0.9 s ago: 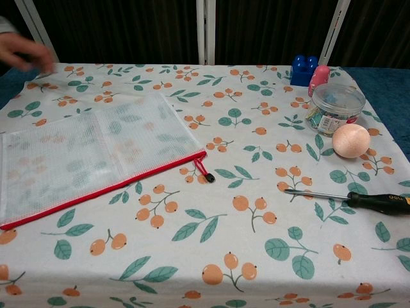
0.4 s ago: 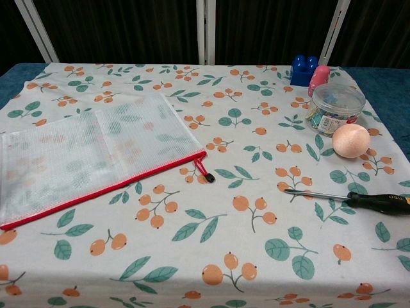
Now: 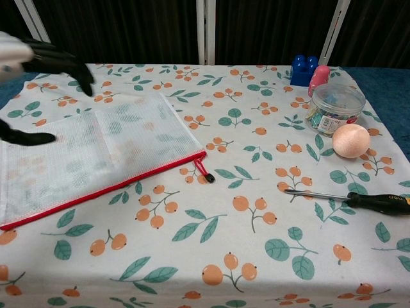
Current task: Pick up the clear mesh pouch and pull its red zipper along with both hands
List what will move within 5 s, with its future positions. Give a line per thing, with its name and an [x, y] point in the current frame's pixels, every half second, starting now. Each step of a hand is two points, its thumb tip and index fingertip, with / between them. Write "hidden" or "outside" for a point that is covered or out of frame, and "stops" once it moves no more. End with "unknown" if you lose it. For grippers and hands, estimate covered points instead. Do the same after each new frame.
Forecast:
clear mesh pouch with red zipper: [91, 155] [91, 155] [91, 155] [91, 155] [91, 155] [90, 155] [73, 152] [66, 144] [71, 138] [71, 135] [74, 129]
left robot hand: [54, 138]/[90, 94] [204, 164]/[232, 147] [199, 164]/[217, 151] [196, 169]/[209, 158] [197, 169]/[204, 162] [199, 157]/[202, 153] [150, 95]/[150, 88] [108, 52]/[106, 43] [87, 47]/[82, 40] [78, 47]/[76, 39] [72, 55]/[71, 47]
right robot hand: outside outside outside outside outside outside outside [269, 36]/[265, 4] [155, 60]/[127, 20] [113, 54]/[98, 31] [90, 33]/[80, 21]

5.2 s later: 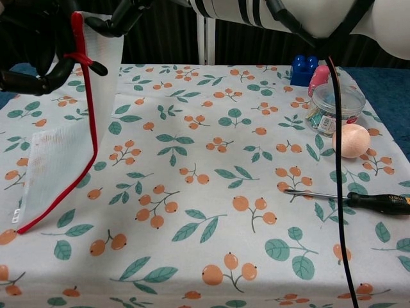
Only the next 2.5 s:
clear mesh pouch with red zipper: [76, 126] [85, 90] [133, 55] [149, 56] [163, 90] [177, 139]
left robot hand: [70, 60]/[70, 53] [74, 95]/[76, 87] [63, 142]/[63, 135] [49, 165]/[51, 158] [38, 169]/[53, 122] outside
right robot hand: [86, 21]/[76, 11] [106, 0]/[95, 0] outside outside [179, 10]/[170, 3] [265, 111]/[231, 80]

